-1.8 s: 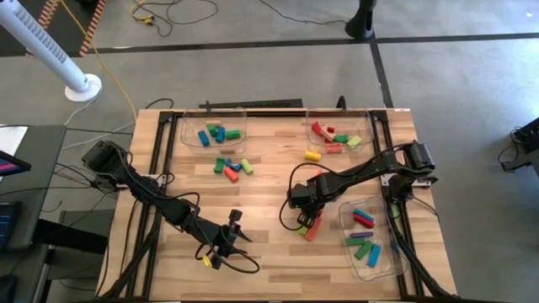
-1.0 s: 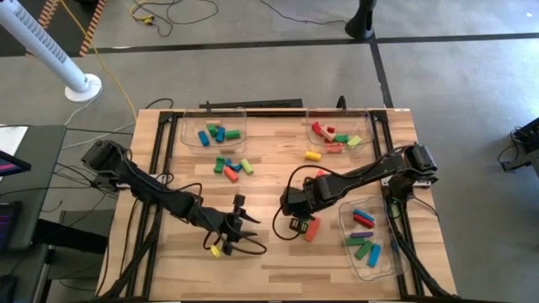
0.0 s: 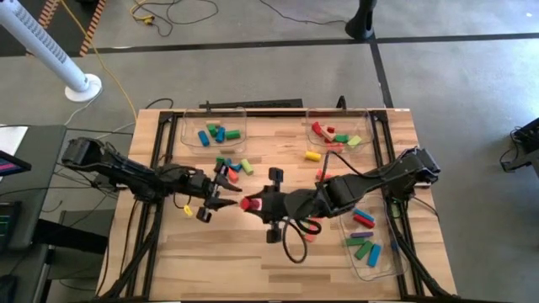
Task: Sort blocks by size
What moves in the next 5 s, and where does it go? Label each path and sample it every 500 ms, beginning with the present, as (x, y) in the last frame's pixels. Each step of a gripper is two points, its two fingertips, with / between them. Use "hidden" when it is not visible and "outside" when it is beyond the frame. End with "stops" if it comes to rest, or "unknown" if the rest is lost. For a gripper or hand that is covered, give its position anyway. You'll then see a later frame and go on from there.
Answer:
red cylinder: (249, 204) (250, 207) (248, 204) (250, 206) (250, 207) (249, 207) (246, 206) (237, 187) (222, 155) (213, 133) (212, 128)
robot's left gripper: (242, 193)/(238, 203) (255, 199)/(249, 215) (263, 203)/(257, 220) (262, 206)/(258, 219) (262, 209)/(260, 218) (263, 210)/(261, 219) (261, 210)/(259, 219) (243, 176)/(243, 184) (226, 147)/(228, 154) (215, 131)/(218, 136) (212, 125)/(216, 130)
robot's right gripper: (246, 211)/(246, 200) (246, 213)/(247, 202) (245, 209)/(246, 198) (247, 210)/(247, 199) (246, 209)/(247, 198) (247, 209)/(247, 198) (248, 207)/(250, 187) (265, 202)/(267, 184) stops

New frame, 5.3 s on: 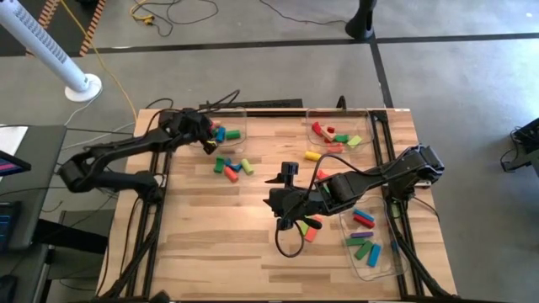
red cylinder: (212, 128) (208, 130) (209, 133) (210, 135) stops
robot's left gripper: (210, 126)/(214, 131) (208, 129)/(212, 134) (208, 129)/(213, 135) (208, 120)/(215, 127) (211, 128)/(216, 138) (219, 178)/(216, 190) (220, 185)/(219, 197) (220, 183)/(219, 194) (215, 176)/(216, 187) (217, 173)/(218, 184) (218, 169)/(218, 180)
robot's right gripper: (264, 200)/(266, 181) (264, 200)/(266, 181) (264, 200)/(266, 181) (264, 200)/(266, 181) (264, 197)/(266, 178) (259, 197)/(262, 178) (256, 196)/(259, 177) (255, 196)/(260, 178) (257, 205)/(261, 186) (262, 219)/(264, 199) (270, 226)/(271, 206)

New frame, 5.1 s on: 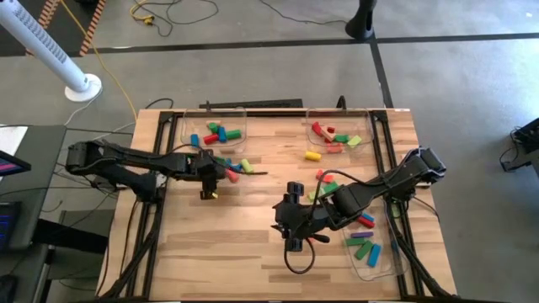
light green cylinder: (247, 167) (247, 167) (247, 167) (247, 167) (250, 166) (259, 161) (269, 156) (279, 151) (289, 146) (299, 141) (302, 140)
green arch block: (219, 165) hidden hidden hidden hidden (226, 154) stops
robot's left gripper: (218, 170)/(218, 180) (220, 169)/(220, 177) (220, 170)/(220, 178) (221, 168)/(221, 178) (222, 167)/(222, 175) (217, 181)/(217, 181) (218, 188)/(218, 188) (227, 177)/(225, 189) (228, 176)/(226, 189) (231, 174)/(228, 187) (233, 171)/(230, 184)

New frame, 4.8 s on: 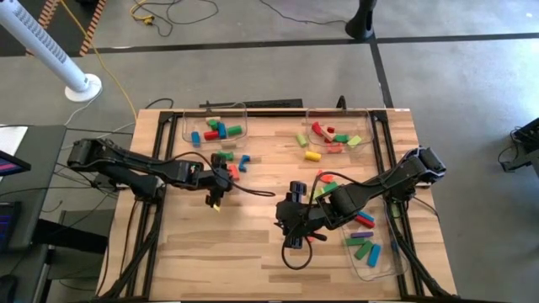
orange cylinder: (233, 173) (233, 173) (233, 173) hidden hidden hidden hidden (223, 183) hidden hidden hidden
robot's left gripper: (231, 172)/(229, 185) (237, 173)/(233, 185) (236, 171)/(231, 181) (235, 172)/(230, 182) (225, 172)/(221, 182) (223, 170)/(219, 180) (219, 177)/(214, 187) (220, 181)/(217, 187) (224, 186)/(222, 192) (232, 196)/(228, 202) (235, 204)/(231, 210)
robot's right gripper: (275, 224)/(277, 205) (279, 228)/(281, 210) (281, 230)/(283, 212) (280, 229)/(282, 211) (280, 229)/(283, 211) (281, 229)/(283, 211) (281, 230)/(283, 212) (284, 236)/(285, 217) (296, 252)/(296, 232) (299, 257)/(299, 237) (299, 257)/(299, 237)

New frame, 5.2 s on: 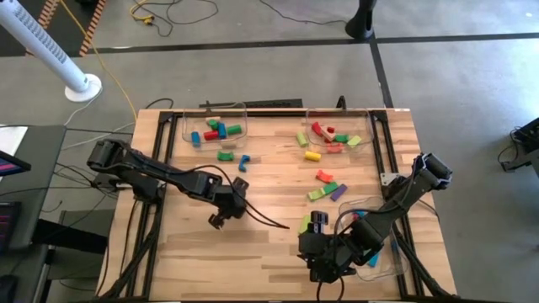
orange cylinder: hidden (252, 194) (230, 146) (214, 113) (215, 108) (217, 110) (226, 116) (237, 127) stops
robot's left gripper: (243, 206)/(239, 212) (256, 190)/(253, 196) (228, 136)/(229, 144) (213, 108)/(216, 114) (216, 108)/(219, 113) (218, 110)/(221, 115) (218, 110)/(223, 116) (218, 110)/(223, 117) (221, 112)/(226, 119) (229, 115)/(232, 123) (230, 119)/(232, 129)

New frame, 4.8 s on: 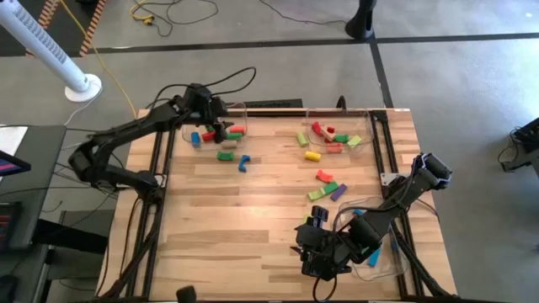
robot's left gripper: (230, 115)/(233, 124) (224, 131)/(225, 141) (222, 151)/(224, 160) (222, 157)/(223, 167) (218, 152)/(219, 161) (222, 158)/(222, 167) (223, 162)/(225, 170) (224, 155)/(229, 167) (224, 156)/(228, 168) (225, 159)/(227, 165) (229, 166)/(231, 171)

